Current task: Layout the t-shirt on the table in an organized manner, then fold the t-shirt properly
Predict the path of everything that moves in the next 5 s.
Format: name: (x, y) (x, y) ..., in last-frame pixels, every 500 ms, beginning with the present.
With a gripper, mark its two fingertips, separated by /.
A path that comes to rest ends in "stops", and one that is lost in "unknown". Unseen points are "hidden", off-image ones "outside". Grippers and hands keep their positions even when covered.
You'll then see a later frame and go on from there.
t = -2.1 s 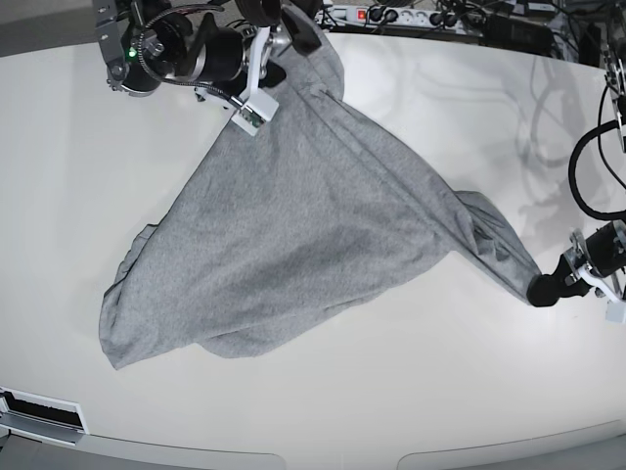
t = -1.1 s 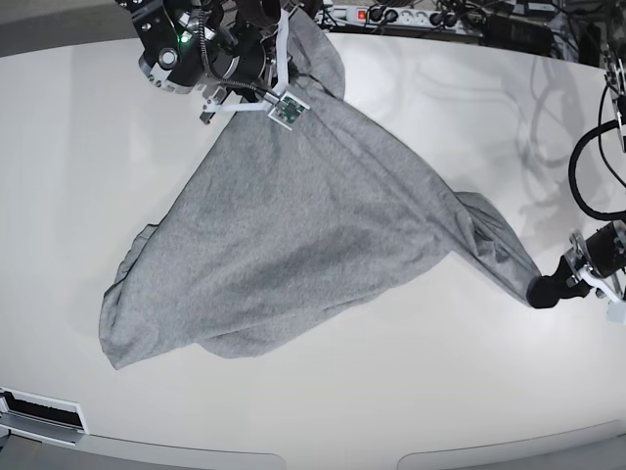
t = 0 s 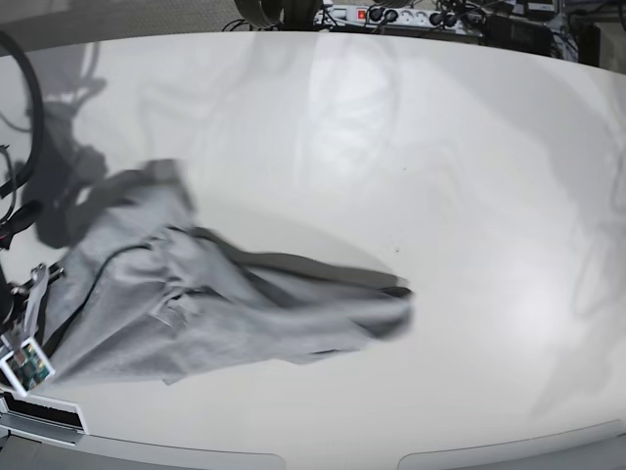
grey t-shirt: (194, 296) (190, 279) (189, 277) (187, 278) (186, 278) (218, 274) (272, 263) (297, 257) stops
robot's left gripper: outside outside (306, 373)/(306, 373) (213, 269)/(213, 269) (234, 230)/(233, 230) (337, 219)/(336, 218) (530, 244)/(529, 244) (441, 294)/(441, 294) (267, 208)/(267, 207) (269, 174)/(269, 174) (268, 184)/(251, 154)
robot's right gripper: (33, 388)/(30, 390) (54, 368)/(51, 370) (41, 331)/(38, 333) (44, 317)/(41, 319) (47, 313)/(44, 315) (49, 313)/(46, 314) (53, 312)/(50, 314) (68, 307)/(65, 309) stops

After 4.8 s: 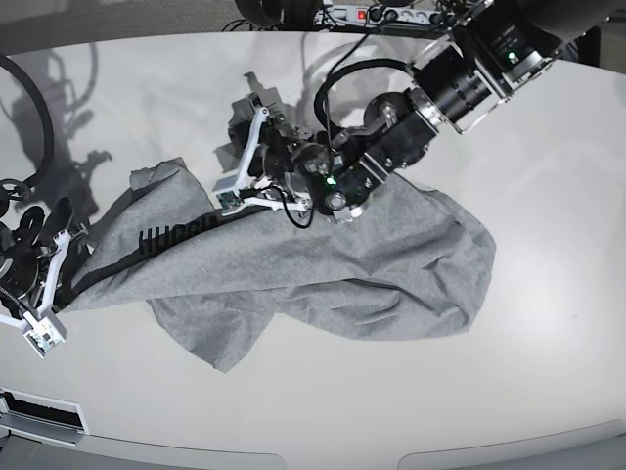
grey t-shirt: (297, 257) (297, 257) (297, 257) (297, 257) (297, 257) (294, 261) (291, 269) (309, 286) (307, 279) (281, 388) (299, 360)
robot's left gripper: (262, 174)/(246, 144) (281, 194)/(263, 164) (296, 196)/(280, 165) (314, 202)/(298, 171) (313, 180)/(313, 179) (290, 221)/(289, 220) (425, 322)/(424, 321) (512, 403)/(512, 402) (491, 271)/(490, 270) outside (513, 413)/(512, 413)
robot's right gripper: (66, 308)/(63, 310) (66, 308)/(63, 310) (66, 308)/(63, 310) (65, 307)/(62, 309) (65, 308)/(62, 310) (70, 305)/(68, 307) (100, 293)/(98, 296) (152, 256)/(150, 259) (194, 216)/(192, 218) outside (144, 363)/(143, 365)

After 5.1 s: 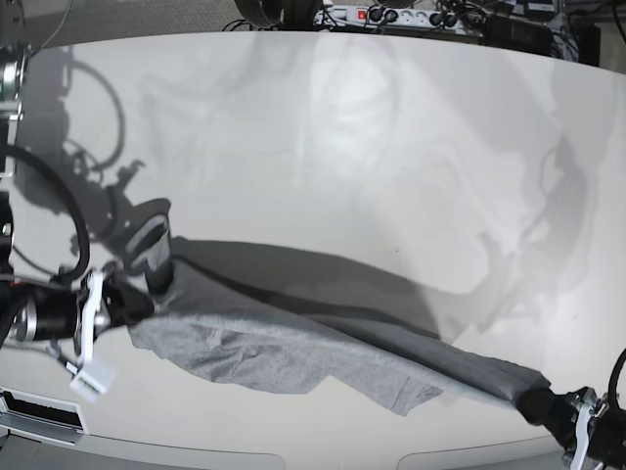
grey t-shirt: (305, 346) (298, 293) (295, 249) (306, 223) (321, 194) (322, 182) stops
robot's left gripper: (520, 410)/(520, 410) (478, 238)/(477, 238) (462, 176)/(462, 175) (525, 167)/(525, 166) (528, 99)/(528, 98) (532, 115)/(527, 87) (549, 160)/(543, 130) (552, 201)/(543, 170) (550, 218)/(540, 188) stops
robot's right gripper: (154, 319)/(153, 321) (190, 208)/(189, 210) (181, 131)/(180, 133) (165, 112)/(164, 115) (170, 111)/(169, 113) (160, 92)/(147, 136) (196, 179)/(167, 207) (246, 216)/(215, 229) (234, 224)/(221, 230) (234, 206)/(229, 208) (208, 237)/(205, 239)

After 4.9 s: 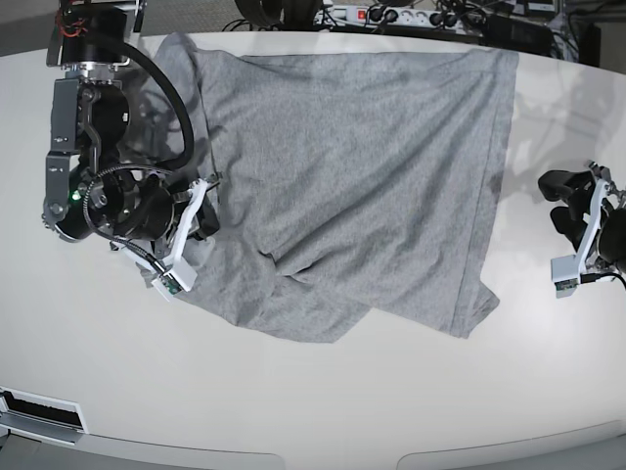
grey t-shirt: (320, 180) (315, 184) (312, 187) (310, 186) (308, 186) (308, 186) (308, 186) (308, 186) (308, 187) (311, 186) (316, 180)
robot's left gripper: (550, 219)/(540, 189) (555, 219)/(544, 190) (555, 219)/(544, 190) (555, 219)/(544, 191) (555, 219)/(544, 191) (554, 244)/(540, 217) (524, 307)/(506, 300) (519, 285)/(501, 281) stops
robot's right gripper: (220, 230)/(217, 232) (128, 229)/(125, 231) (87, 209)/(83, 211) (83, 168)/(70, 172) (77, 218)/(43, 225) (160, 286)/(127, 301) (173, 313)/(147, 320) (236, 307)/(211, 310) (234, 283)/(232, 284) (230, 330)/(227, 333) (224, 211)/(221, 214)

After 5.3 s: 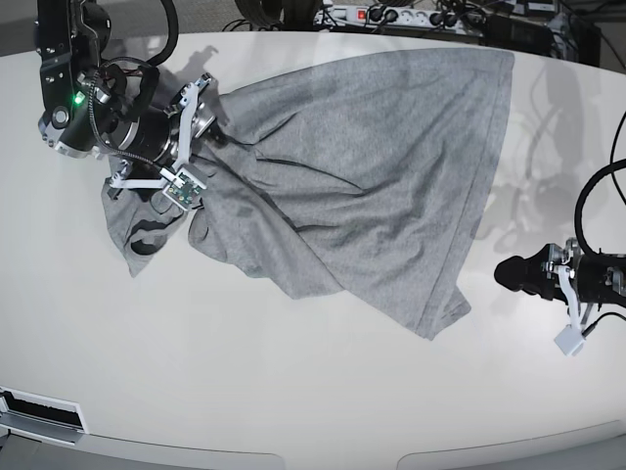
grey t-shirt: (319, 174) (319, 174) (319, 174) (315, 181) (313, 184) (301, 200) (287, 212) (289, 207) stops
robot's left gripper: (516, 288)/(498, 283) (515, 288)/(498, 284) (516, 287)/(499, 282) (516, 287)/(499, 282) (516, 287)/(499, 282) (516, 287)/(499, 282) (517, 286)/(500, 281) (463, 296)/(443, 291) (436, 272)/(406, 269) (434, 246)/(433, 246) (466, 288)/(466, 288)
robot's right gripper: (231, 146)/(201, 181) (231, 233)/(196, 268) (237, 252)/(216, 259) (231, 293)/(228, 294) (177, 373)/(174, 374) (244, 299)/(241, 302) (186, 413)/(147, 428) (209, 337)/(173, 357) (206, 272)/(172, 294) (196, 274)/(162, 295) (198, 280)/(164, 301)

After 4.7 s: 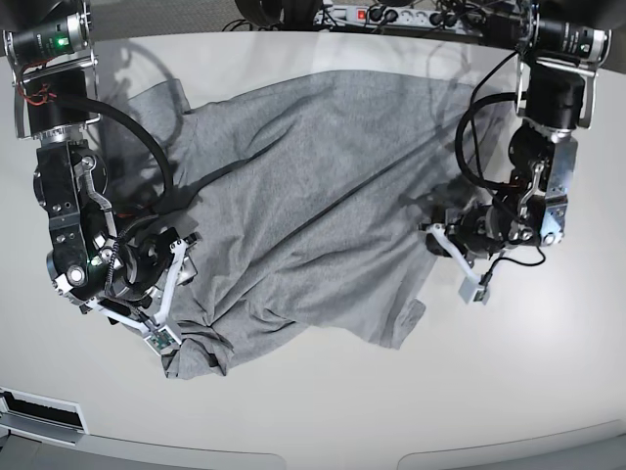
grey t-shirt: (290, 206) (291, 206) (291, 206) (291, 206) (289, 202) (282, 197) (271, 190) (267, 190) (263, 190) stops
robot's left gripper: (443, 243)/(442, 243) (487, 275)/(486, 275) (491, 244)/(463, 247) (452, 252)/(431, 257) (416, 239)/(415, 239) (389, 270)/(387, 269) (360, 169)/(358, 167) (333, 173)/(332, 171) (363, 199)/(337, 174) (443, 204)/(413, 202) (405, 197)/(388, 196)
robot's right gripper: (196, 277)/(162, 299) (197, 280)/(163, 301) (197, 279)/(163, 301) (197, 279)/(163, 301) (198, 282)/(164, 303) (200, 285)/(166, 306) (201, 288)/(167, 309) stops

